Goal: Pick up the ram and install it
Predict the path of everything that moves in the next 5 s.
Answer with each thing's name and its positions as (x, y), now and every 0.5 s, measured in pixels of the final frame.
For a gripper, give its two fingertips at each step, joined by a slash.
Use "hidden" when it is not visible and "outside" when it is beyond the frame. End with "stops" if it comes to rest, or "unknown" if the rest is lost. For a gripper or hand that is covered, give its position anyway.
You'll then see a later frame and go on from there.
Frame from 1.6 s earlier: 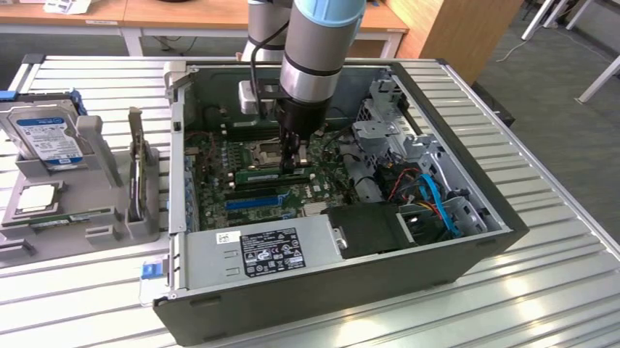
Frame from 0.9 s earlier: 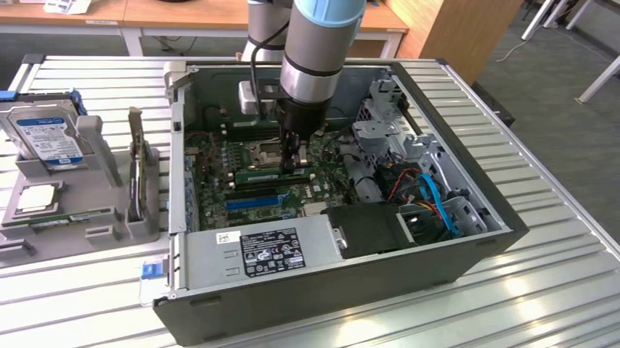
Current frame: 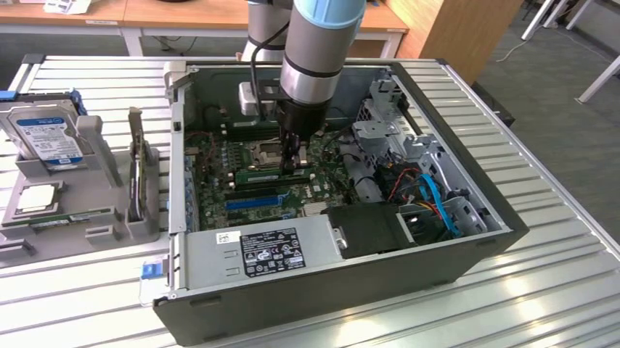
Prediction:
robot gripper: (287, 174)/(287, 169) (287, 175)/(287, 170) (287, 175)/(287, 170) (287, 175)/(287, 170) (287, 176)/(287, 171) (288, 176)/(288, 171) (288, 175)/(288, 170) (289, 170)/(289, 165) (289, 165)/(289, 160) (290, 160)/(290, 156) (291, 156)/(291, 151)

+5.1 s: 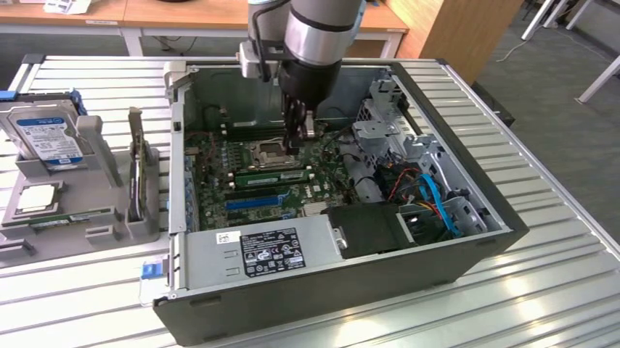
robot gripper: (291, 155)/(291, 150) (292, 147)/(292, 143) (293, 140)/(293, 135) (294, 134)/(294, 129) (295, 129)/(295, 124) stops

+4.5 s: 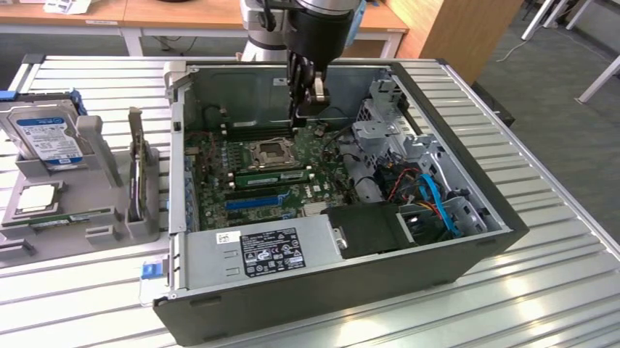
robot gripper: (296, 127)/(296, 122) (296, 126)/(296, 121) (296, 126)/(296, 121) (296, 125)/(296, 120) (296, 125)/(296, 120) (297, 125)/(297, 120) (298, 125)/(298, 120) (306, 124)/(306, 119) (312, 123)/(312, 119) (317, 123)/(317, 118) (318, 123)/(318, 118)

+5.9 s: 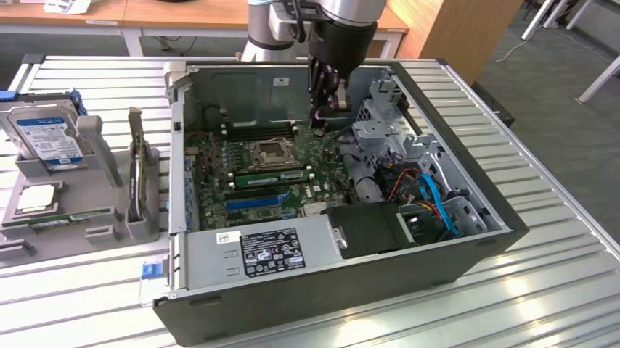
robot gripper: (317, 128)/(317, 123) (316, 131)/(316, 126) (315, 134)/(315, 129) (314, 138)/(314, 133) (314, 141)/(314, 136) (313, 143)/(313, 138) (313, 145)/(313, 141) (312, 148)/(312, 143) (312, 150)/(312, 145) (311, 153)/(311, 148) (311, 156)/(311, 151)

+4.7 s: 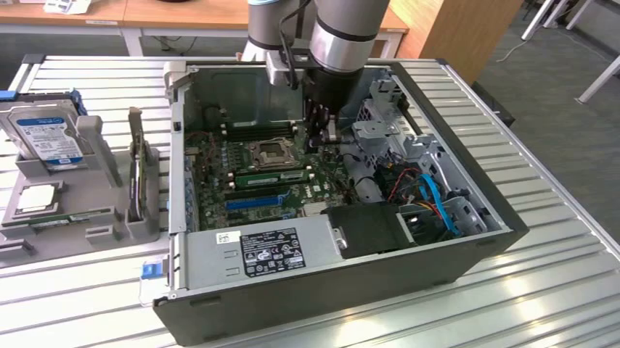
robot gripper: (311, 154)/(311, 149) (310, 157)/(310, 152) (310, 160)/(310, 155) (309, 162)/(309, 157) (309, 164)/(309, 159) stops

